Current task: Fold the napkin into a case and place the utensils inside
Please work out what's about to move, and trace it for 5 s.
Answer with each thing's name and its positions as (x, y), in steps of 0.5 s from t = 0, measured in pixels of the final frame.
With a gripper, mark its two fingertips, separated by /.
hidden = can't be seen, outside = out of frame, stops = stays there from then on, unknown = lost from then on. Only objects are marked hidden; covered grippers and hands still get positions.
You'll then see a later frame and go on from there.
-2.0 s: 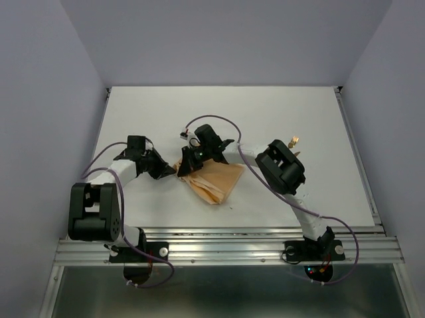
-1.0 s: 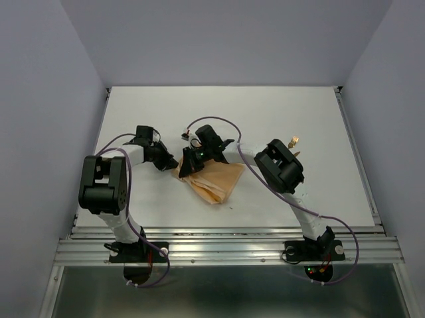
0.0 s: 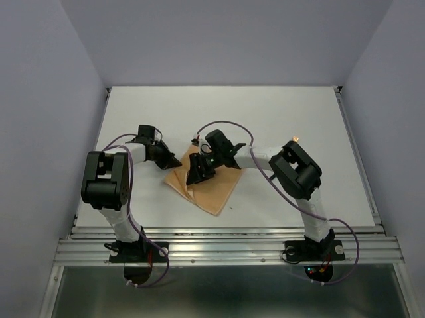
robot's left gripper: (180, 164)/(180, 164) (180, 163)/(180, 163) (162, 147)/(165, 145) (131, 151)/(133, 150) (150, 177)/(150, 177) (161, 177)/(161, 177) (162, 177)/(162, 177) stops
robot's right gripper: (187, 184)/(194, 183) (194, 180)/(202, 178) (191, 176)/(202, 171) (164, 176)/(174, 168) (168, 180)/(174, 174) (172, 187)/(180, 180) (168, 188)/(177, 180) (170, 185)/(173, 182) (171, 181)/(171, 181) (171, 177)/(171, 177) (167, 177)/(170, 175)

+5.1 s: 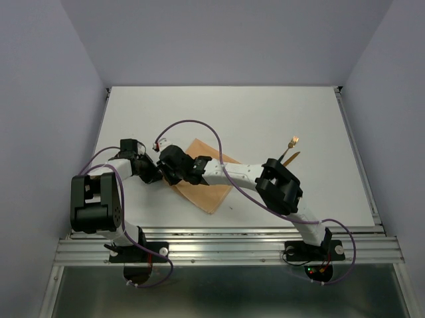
robot's left gripper: (165, 177)/(165, 177) (165, 177)/(165, 177) (165, 177)/(165, 177) (165, 176)/(165, 176) (160, 176)/(165, 171) (158, 175)/(168, 165) (167, 179)/(175, 169) (170, 181)/(175, 174) (171, 181)/(178, 170) (170, 179)/(176, 172) (172, 169)/(173, 167)
robot's right gripper: (167, 177)/(170, 174) (162, 179)/(170, 172) (163, 183)/(172, 175) (168, 177)/(168, 177) (170, 179)/(170, 179) (169, 178)/(169, 178) (170, 182)/(170, 182) (171, 184)/(171, 184) (172, 184)/(172, 184) (173, 185)/(173, 185) (174, 187)/(174, 187)

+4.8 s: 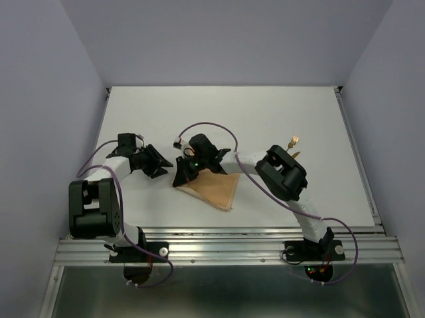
tan cloth napkin: (211, 179) (212, 180) (212, 180) (212, 179) (211, 178) (211, 177) (211, 175) (211, 173) (212, 171) (215, 167) (215, 166)
robot's left gripper: (167, 171)/(172, 165) (181, 171)/(181, 171) (183, 176)/(183, 175) (183, 176)/(183, 176) (182, 176)/(182, 175) (181, 175)/(182, 174) (180, 174)/(180, 174) (182, 172)/(183, 172) (184, 169)/(185, 169) (185, 166)/(185, 166) (186, 164)/(187, 163)
robot's right gripper: (173, 186)/(173, 186) (175, 188)/(175, 188) (175, 187)/(175, 187) (176, 185)/(176, 185) (175, 180)/(175, 180) (176, 178)/(176, 178) (178, 179)/(178, 179) (181, 178)/(181, 178) (182, 174)/(182, 174) (184, 168)/(184, 168) (185, 165)/(185, 165)

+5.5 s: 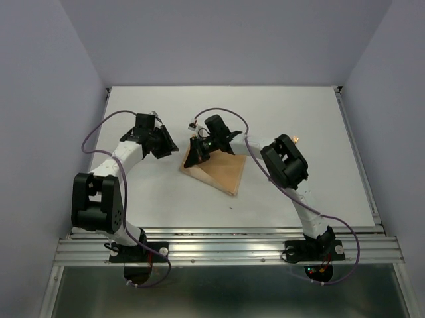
robot's left gripper: (171, 153)/(178, 149) (176, 166)/(181, 163) (178, 167)/(183, 165) (181, 170)/(187, 166) (187, 170)/(187, 170) (189, 166)/(189, 166) stops
robot's right gripper: (184, 167)/(184, 167) (185, 166)/(185, 166) (186, 165)/(186, 165) (187, 164)/(187, 164) (187, 164)/(187, 164) (187, 164)/(187, 164) (187, 159)/(192, 162) (199, 160)/(207, 162) (212, 172)/(222, 171) (212, 181)/(217, 179) (212, 180)/(212, 180)

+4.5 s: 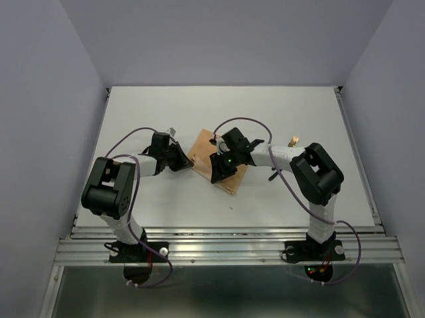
robot's left gripper: (192, 164)/(192, 164) (191, 164)/(191, 164) (187, 162)/(187, 162) (187, 160)/(187, 160) (187, 157)/(187, 157) (181, 157)/(182, 156) (178, 161)/(182, 159) (180, 164)/(183, 162) (183, 161)/(185, 160) (180, 161)/(188, 156) (184, 159)/(184, 159)
robot's right gripper: (212, 182)/(216, 180) (211, 180)/(211, 180) (203, 179)/(203, 179) (202, 178)/(202, 178) (205, 173)/(205, 173) stops

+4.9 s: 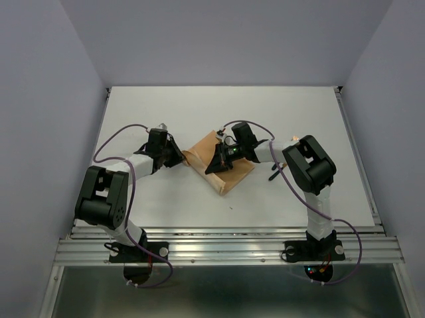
tan cloth napkin: (219, 162) (221, 162) (223, 162) (223, 161) (224, 161) (224, 160) (225, 160) (225, 160) (225, 160) (225, 158) (226, 156)
robot's left gripper: (183, 160)/(185, 158) (186, 154)/(186, 154) (192, 152)/(192, 152) (193, 151)/(193, 151) (193, 153)/(196, 151) (192, 153)/(204, 147) (200, 162)/(211, 157) (202, 164)/(213, 160) (200, 159)/(211, 155) (189, 149)/(200, 144) (185, 153)/(195, 148)
robot's right gripper: (205, 173)/(205, 173) (206, 175)/(206, 175) (206, 174)/(206, 174) (208, 171)/(208, 171) (210, 171)/(210, 171) (209, 170)/(209, 170) (209, 170)/(209, 170) (210, 170)/(210, 170) (210, 170)/(210, 170) (210, 164)/(210, 164) (214, 159)/(214, 159)

